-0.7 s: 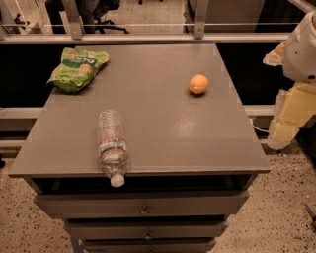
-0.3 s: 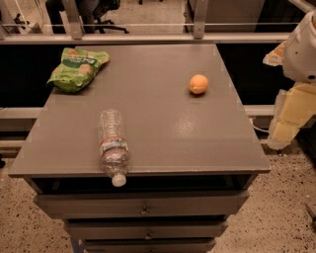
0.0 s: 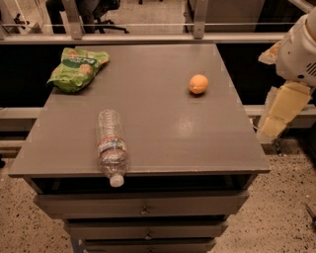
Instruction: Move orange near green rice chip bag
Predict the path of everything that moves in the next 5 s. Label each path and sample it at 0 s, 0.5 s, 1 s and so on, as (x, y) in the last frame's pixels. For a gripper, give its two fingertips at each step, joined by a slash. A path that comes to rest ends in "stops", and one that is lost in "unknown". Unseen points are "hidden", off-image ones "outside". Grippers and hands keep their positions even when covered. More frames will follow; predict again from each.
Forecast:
orange: (198, 85) (198, 85) (198, 85) (198, 85) (198, 85) (198, 85) (199, 81) (202, 63) (197, 57) (181, 57) (150, 58)
robot gripper with yellow fingers: (263, 140)/(260, 58) (230, 119)/(241, 53) (208, 104)/(227, 52) (193, 96)/(217, 55) (188, 97)/(213, 61) (187, 91)/(199, 74) (189, 83)/(196, 73) (192, 63)/(198, 52) (187, 56)/(194, 45) (172, 56)/(178, 45) (141, 58)/(147, 47)

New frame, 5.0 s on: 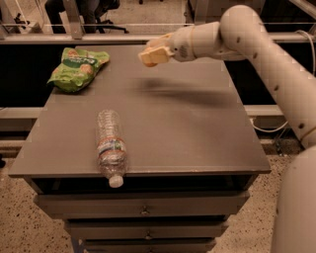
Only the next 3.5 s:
orange: (150, 58) (127, 65) (111, 70) (102, 73) (100, 74) (99, 76) (99, 78) (99, 79)
robot gripper with yellow fingers: (141, 58)/(147, 47) (117, 65)/(123, 54) (102, 70)/(107, 59) (92, 74)/(98, 62) (90, 75)/(96, 63) (90, 76)/(98, 62) (94, 79)/(106, 54) (98, 81)/(115, 46)

